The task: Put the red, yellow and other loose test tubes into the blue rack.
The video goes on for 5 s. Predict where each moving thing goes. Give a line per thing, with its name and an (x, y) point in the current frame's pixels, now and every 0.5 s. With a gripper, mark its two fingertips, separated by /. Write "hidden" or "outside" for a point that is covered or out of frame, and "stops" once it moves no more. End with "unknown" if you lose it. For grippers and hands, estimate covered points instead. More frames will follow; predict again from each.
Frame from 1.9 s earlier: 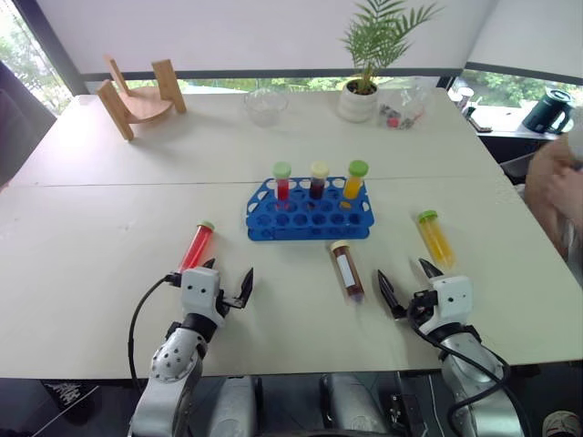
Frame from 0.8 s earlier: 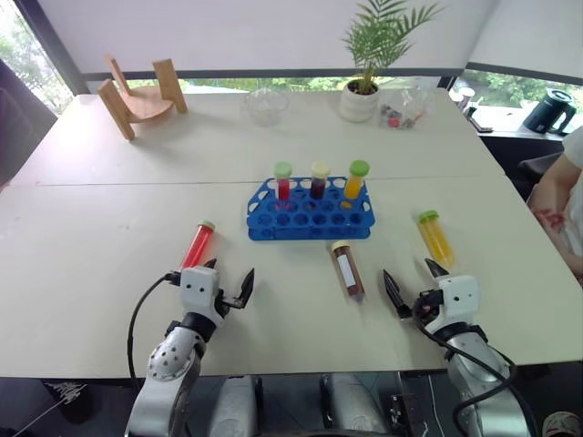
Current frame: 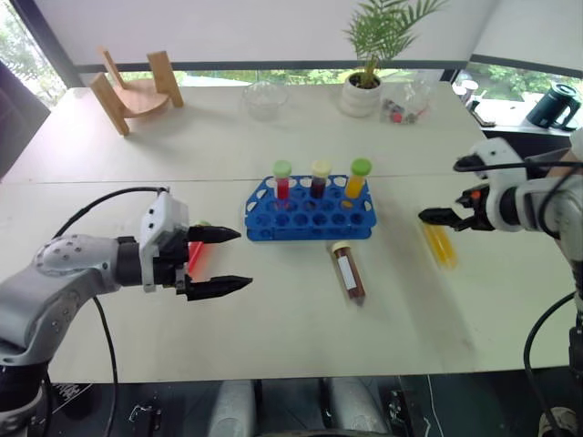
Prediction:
yellow test tube with green cap: (437, 240) (438, 239) (417, 225) (381, 203) (356, 190) (351, 196) (352, 206) stops
left gripper: (241, 235)/(253, 280) (249, 227)/(256, 277) (245, 219)/(254, 269) (238, 212)/(250, 259) (234, 208)/(248, 252) (233, 209)/(248, 254) (234, 211)/(248, 255) (242, 211)/(255, 257) (248, 215)/(261, 259) (252, 212)/(267, 257) (256, 209)/(271, 253)
right gripper: (418, 216)/(424, 213) (417, 232)/(426, 223) (400, 219)/(413, 211) (368, 195)/(386, 188) (345, 181)/(366, 175) (340, 186)/(361, 181) (356, 212)/(387, 190) (356, 258)/(380, 238) (330, 260)/(332, 249) (337, 259)/(344, 252) (347, 268)/(354, 260)

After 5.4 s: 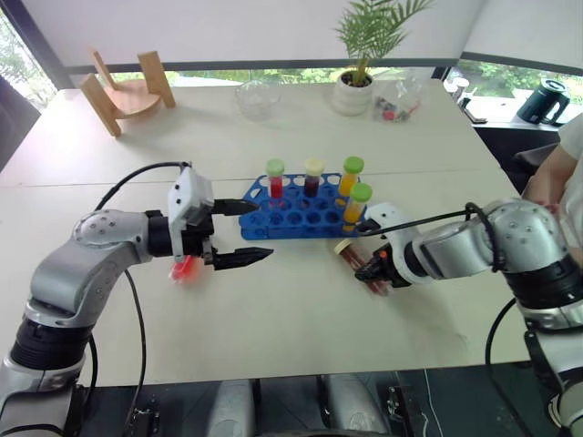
brown test tube with cream cap: (362, 268) (314, 214) (302, 199) (309, 195) (314, 194) (312, 198) (311, 204) (312, 208) (313, 208) (315, 208) (320, 208)
red test tube with green cap: (187, 251) (186, 251) (186, 251) (186, 251) (186, 251) (185, 251) (186, 251) (187, 251) (188, 250) (191, 249) (220, 204)
left gripper: (260, 207)/(274, 250) (255, 207)/(270, 250) (240, 202)/(257, 243) (238, 202)/(254, 242) (239, 202)/(255, 243) (240, 201)/(257, 242) (237, 202)/(255, 242) (220, 213)/(231, 231) (207, 226)/(212, 238) (201, 234)/(206, 246) (227, 193)/(232, 201)
right gripper: (354, 275)/(363, 267) (304, 224)/(321, 213) (289, 205)/(309, 198) (297, 196)/(316, 191) (302, 194)/(321, 190) (300, 199)/(319, 195) (303, 224)/(332, 209) (325, 264)/(343, 222) (342, 277)/(342, 221) (343, 273)/(338, 215) (341, 269)/(343, 215)

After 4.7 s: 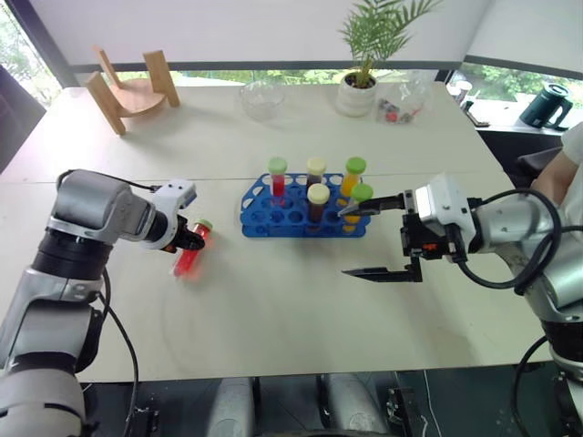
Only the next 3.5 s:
red test tube with green cap: (192, 249) (238, 175) (281, 178) (284, 186) (285, 190) (285, 192) (287, 197) (288, 199)
left gripper: (200, 236)/(204, 245) (246, 165)/(251, 171) (278, 165)/(292, 174) (280, 174)/(295, 184) (281, 180)/(297, 190) (281, 183)/(297, 192) (283, 189)/(299, 198) (283, 190)/(301, 200)
right gripper: (342, 271)/(337, 214) (341, 267)/(346, 215) (332, 261)/(343, 210) (330, 261)/(342, 208) stops

